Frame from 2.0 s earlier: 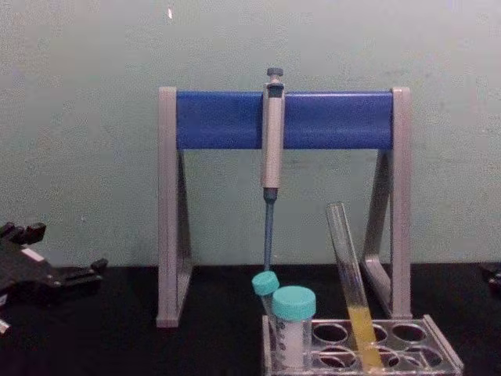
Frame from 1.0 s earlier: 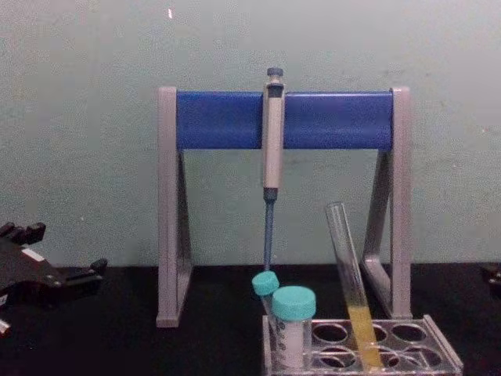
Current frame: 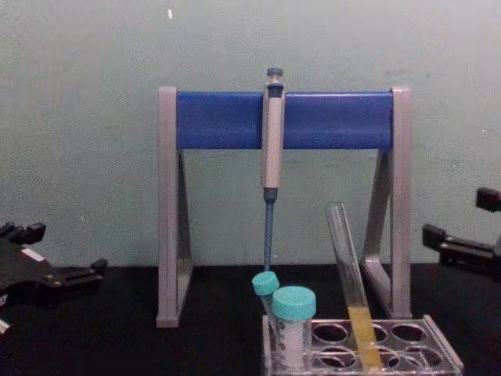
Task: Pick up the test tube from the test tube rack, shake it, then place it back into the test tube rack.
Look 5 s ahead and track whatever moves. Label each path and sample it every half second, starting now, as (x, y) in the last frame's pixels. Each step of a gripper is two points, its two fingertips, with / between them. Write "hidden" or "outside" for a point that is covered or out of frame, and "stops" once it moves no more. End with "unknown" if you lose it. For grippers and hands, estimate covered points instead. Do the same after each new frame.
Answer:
glass test tube with yellow liquid: (355, 295) (355, 295) (355, 295) (355, 295) (355, 295) (355, 295) (355, 295) (355, 295) (356, 294) (361, 277) (371, 238)
robot's right gripper: (427, 231)/(479, 194) (380, 237)/(424, 201) (348, 251)/(388, 218) (330, 263)/(368, 230) (323, 266)/(360, 234) (317, 269)/(355, 236) (318, 269)/(355, 237) (322, 264)/(350, 239) (333, 255)/(343, 247) (334, 255)/(343, 247) (340, 229)/(349, 221)

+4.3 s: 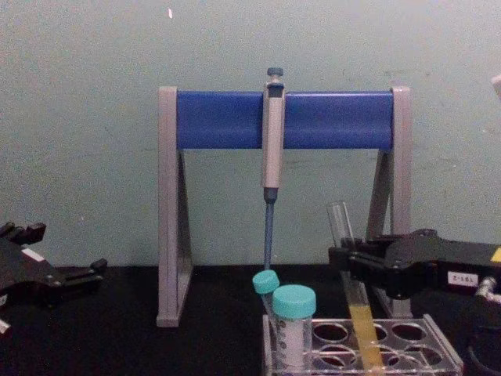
glass test tube with yellow liquid: (357, 293) (367, 253) (377, 214) (389, 185) (390, 186) (373, 195) (400, 188) (418, 178) (405, 164) (412, 189) (435, 199)
robot's right gripper: (334, 255)/(343, 247) (336, 245)/(345, 237) (352, 189)/(361, 182) (381, 139)/(392, 134) (382, 140)/(393, 134) (356, 157)/(366, 151) (392, 178)/(401, 168) (400, 134)/(413, 126) (398, 111)/(408, 109) (402, 141)/(409, 138) (415, 150)/(424, 143)

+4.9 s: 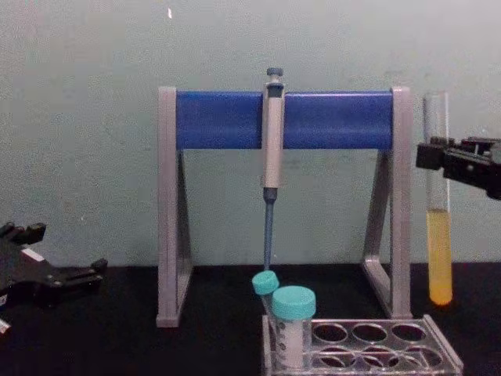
glass test tube with yellow liquid: (438, 198) (423, 200) (408, 202) (399, 201) (414, 186) (399, 169) (383, 179) (399, 207) (389, 220) (378, 234) (371, 249)
robot's right gripper: (420, 151)/(428, 145) (378, 140)/(388, 133) (339, 138)/(348, 132) (391, 158)/(397, 151) (411, 149)/(421, 142) (385, 121)/(394, 116) (371, 133)/(378, 129) (391, 159)/(398, 153) (383, 168)/(390, 162) (370, 185)/(377, 180) (361, 202)/(368, 196)

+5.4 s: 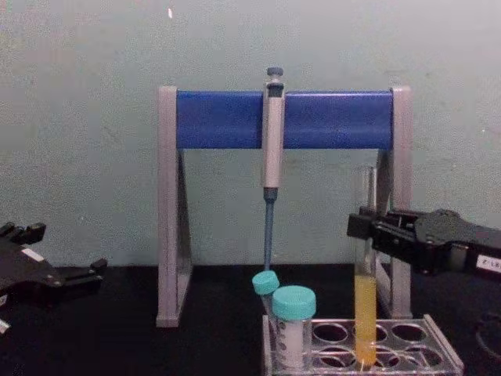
glass test tube with yellow liquid: (366, 266) (360, 280) (359, 289) (359, 292) (357, 294) stops
robot's right gripper: (353, 221)/(360, 215) (346, 237)/(353, 230) (342, 249)/(349, 242) (341, 252)/(348, 245) (342, 252)/(349, 245) (332, 259)/(352, 239) (328, 264)/(359, 235) (349, 200)/(382, 174) (424, 187)/(476, 170) (434, 282)/(487, 261) (435, 281)/(489, 261)

